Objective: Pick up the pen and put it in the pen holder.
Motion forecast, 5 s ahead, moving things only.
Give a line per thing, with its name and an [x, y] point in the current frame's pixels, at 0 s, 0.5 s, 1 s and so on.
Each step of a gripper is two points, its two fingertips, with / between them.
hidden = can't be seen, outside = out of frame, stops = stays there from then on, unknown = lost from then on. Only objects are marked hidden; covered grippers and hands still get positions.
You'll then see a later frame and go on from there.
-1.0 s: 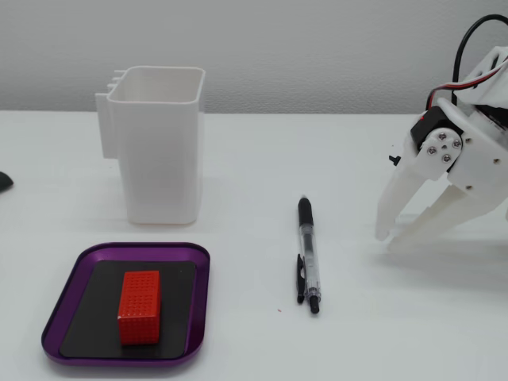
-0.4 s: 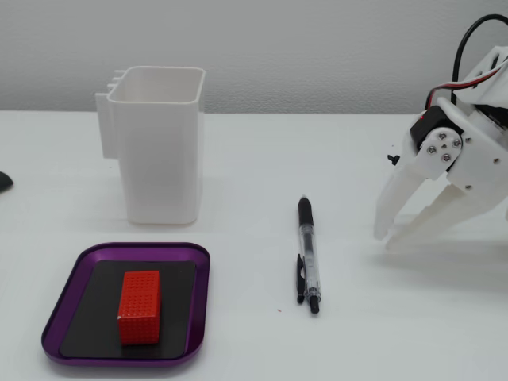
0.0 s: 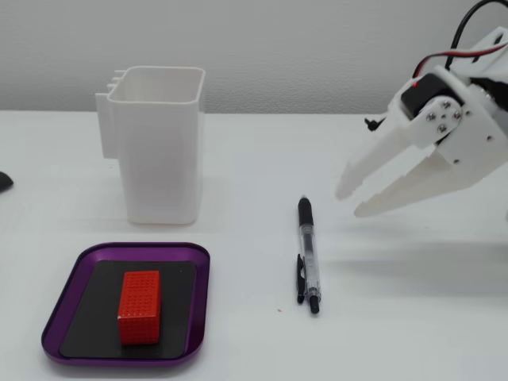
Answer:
black and clear pen: [309, 254] [309, 254] [309, 254] [319, 256] hidden hidden [102, 43] [96, 65] [113, 106] [119, 111] [119, 110]
white robot gripper: [340, 197]/[356, 214] [283, 213]/[348, 226] [282, 248]/[349, 257] [302, 251]/[336, 256] outside outside [103, 36]/[107, 54] [96, 57]/[100, 77] [99, 61]/[110, 86] outside outside

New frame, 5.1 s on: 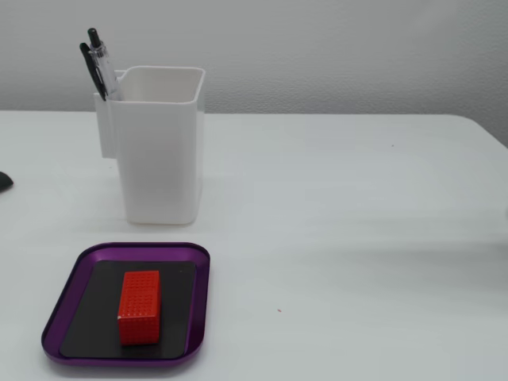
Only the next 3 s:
white robot gripper: outside [372, 174]/[392, 192] [387, 237]/[397, 247] [386, 237]/[396, 247] [381, 239]/[391, 248] stops

